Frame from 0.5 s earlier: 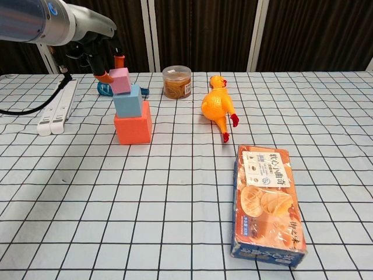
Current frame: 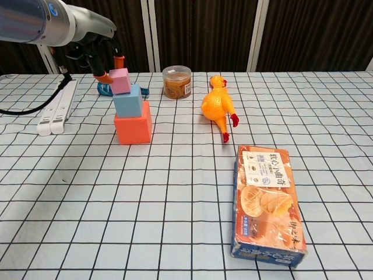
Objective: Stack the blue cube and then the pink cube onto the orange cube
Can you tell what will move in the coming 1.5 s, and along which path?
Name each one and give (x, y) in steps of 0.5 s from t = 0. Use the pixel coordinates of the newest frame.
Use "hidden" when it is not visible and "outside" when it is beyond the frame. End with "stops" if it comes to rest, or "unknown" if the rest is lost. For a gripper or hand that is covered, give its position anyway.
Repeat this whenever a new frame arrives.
robot's left hand: (107, 67) (108, 68) (104, 60) (71, 50)

